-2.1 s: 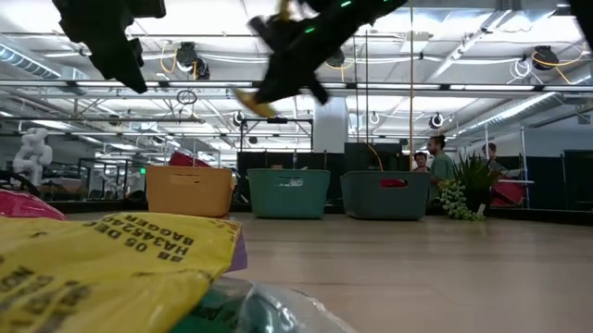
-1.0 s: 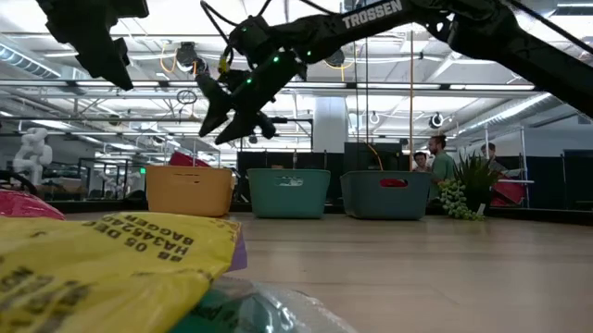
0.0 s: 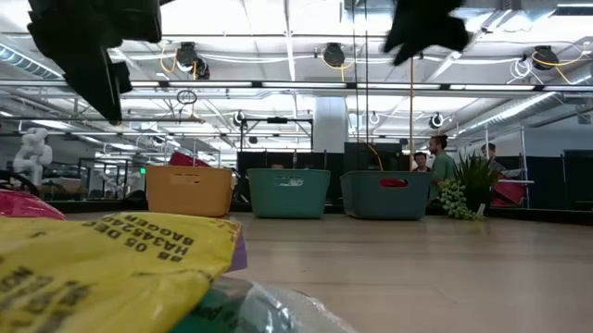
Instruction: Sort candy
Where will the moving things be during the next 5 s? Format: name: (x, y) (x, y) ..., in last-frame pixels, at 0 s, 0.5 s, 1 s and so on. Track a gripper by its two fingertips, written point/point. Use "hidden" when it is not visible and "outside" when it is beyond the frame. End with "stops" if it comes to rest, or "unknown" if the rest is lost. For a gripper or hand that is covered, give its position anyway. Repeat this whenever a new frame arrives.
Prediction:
pink-red candy packet: (22, 209) (22, 209) (22, 209) (22, 209) (22, 209) (22, 209) (22, 209) hidden hidden (102, 30) (208, 48)
yellow candy bag with black print: (102, 268) (102, 268) (102, 268) (102, 268) (102, 268) (102, 268) (102, 268) (94, 225) (98, 227) stops
purple candy packet: (227, 250) (227, 250) (227, 250) (227, 250) (227, 250) (227, 250) (227, 250) (237, 259) (245, 241) stops
robot's left gripper: (116, 121)/(107, 108) (160, 129)/(157, 118) (175, 125)/(173, 114) (173, 129)/(172, 117) (170, 132)/(170, 113) (149, 62)/(130, 26) (71, 113)/outside (70, 269)/outside (58, 215)/(45, 216) (147, 40)/(143, 35) (189, 25)/(187, 21)
robot's right gripper: (377, 58)/(386, 68) (445, 55)/(453, 72) (492, 86)/(502, 104) (505, 90)/(515, 108) (503, 86)/(513, 105) (521, 53)/(527, 80) outside/(551, 37) outside outside stops

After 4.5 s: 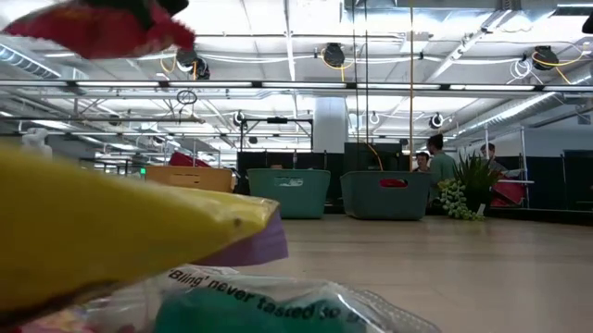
pink-red candy packet: (102, 30) (208, 48) (304, 69) (352, 99) (372, 117) hidden hidden hidden hidden hidden hidden
robot's left gripper: (147, 40)/(143, 35) (189, 25)/(187, 21) (321, 75)/(322, 73) (361, 96)/(362, 95) (376, 119)/(381, 116) (372, 121)/(381, 117) (363, 114)/(371, 108) (301, 82)/(311, 73) outside outside outside
robot's right gripper: outside outside outside/(565, 26) (525, 20)/(529, 51) (501, 32)/(514, 60) (500, 33)/(514, 61) (501, 37)/(515, 64) (517, 22)/(525, 53) outside/(553, 35) outside/(564, 31) outside/(582, 24)

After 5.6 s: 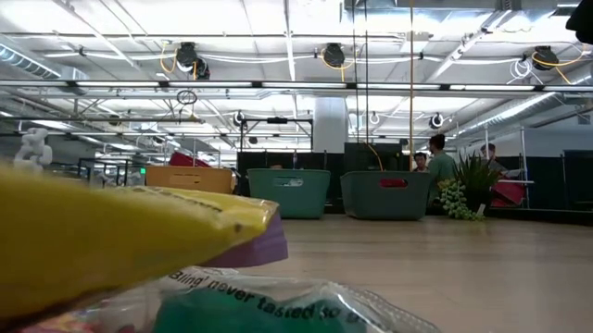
red candy packet: hidden (72, 35) (299, 102) (343, 130) hidden hidden hidden hidden hidden hidden hidden
robot's left gripper: outside (70, 38)/(70, 37) (302, 112)/(302, 112) (355, 131)/(355, 130) (370, 126)/(374, 123) (369, 127)/(374, 123) (354, 119)/(358, 113) (300, 117)/(307, 109) (218, 72)/(227, 57) (185, 66)/(192, 47) (164, 80)/(157, 68)
robot's right gripper: outside/(580, 25) outside/(578, 29) (541, 25)/(539, 55) (511, 44)/(518, 69) (506, 45)/(517, 71) (506, 48)/(518, 73) outside outside outside outside outside

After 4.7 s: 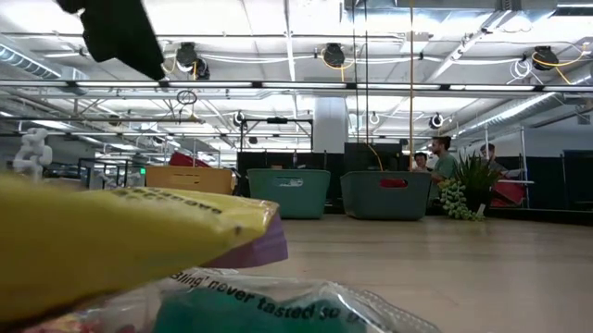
red candy packet: hidden hidden hidden (548, 48) (409, 86) (399, 116) (389, 147) (382, 171) stops
robot's left gripper: (161, 79)/(161, 63) (166, 77)/(156, 66) (184, 80)/(174, 72) (202, 130)/(196, 125) (189, 139)/(184, 135) (183, 127)/(177, 121) stops
robot's right gripper: outside outside outside (551, 56)/(551, 56) (398, 94)/(398, 94) (376, 119)/(381, 120) (382, 117)/(398, 121) (406, 102)/(422, 108) (492, 70)/(522, 82) outside outside

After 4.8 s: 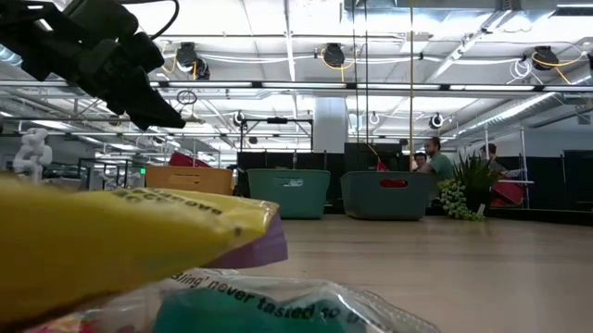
robot's left gripper: (183, 125)/(178, 118) (184, 125)/(179, 118) (184, 124)/(179, 118) (184, 125)/(179, 118) (184, 126)/(180, 119) (184, 126)/(180, 119) (184, 126)/(181, 117) (193, 113)/(194, 106) (187, 113)/(190, 108) (183, 108)/(180, 106) (215, 79)/(209, 76)
robot's right gripper: outside outside outside (538, 99)/(538, 99) (323, 120)/(323, 120) (291, 142)/(296, 145) (283, 127)/(298, 136) (310, 133)/(326, 139) (327, 122)/(345, 128) (381, 131)/(400, 136) (481, 110)/(495, 123)

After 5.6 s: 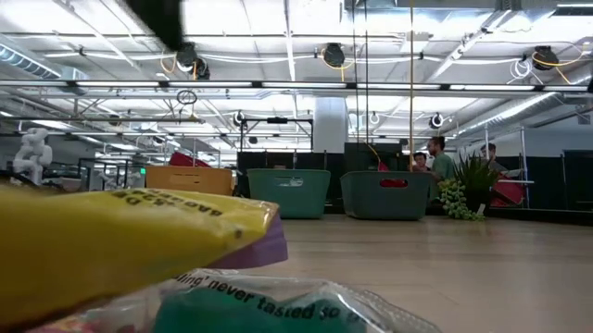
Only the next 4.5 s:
red candy packet: (51, 322) (51, 322) (56, 324) (159, 250) (263, 176) (348, 123) (360, 154) (367, 172) stops
yellow candy bag with black print: (98, 241) (98, 241) (134, 250) (134, 261) (134, 272) (134, 281) (134, 281) (134, 282) (131, 284) (128, 287)
purple candy packet: (245, 243) (245, 243) (298, 283) (294, 287) (290, 292) (287, 295) (287, 295) (286, 296) (282, 299) (278, 303)
teal candy in clear wrapper: (255, 306) (255, 306) (278, 313) (291, 314) (304, 315) (315, 316) stops
robot's left gripper: (176, 50)/(157, 17) outside outside (159, 99)/(159, 99) (326, 104)/(327, 103) (347, 120)/(348, 120) (367, 136)/(371, 135) (367, 134)/(373, 131) (339, 96)/(346, 93) (290, 59)/(299, 51)
robot's right gripper: outside outside outside outside (575, 38)/(575, 71) (506, 62)/(520, 85) (490, 69)/(510, 92) (489, 68)/(511, 92) (491, 70)/(510, 92) (512, 78)/(526, 98)

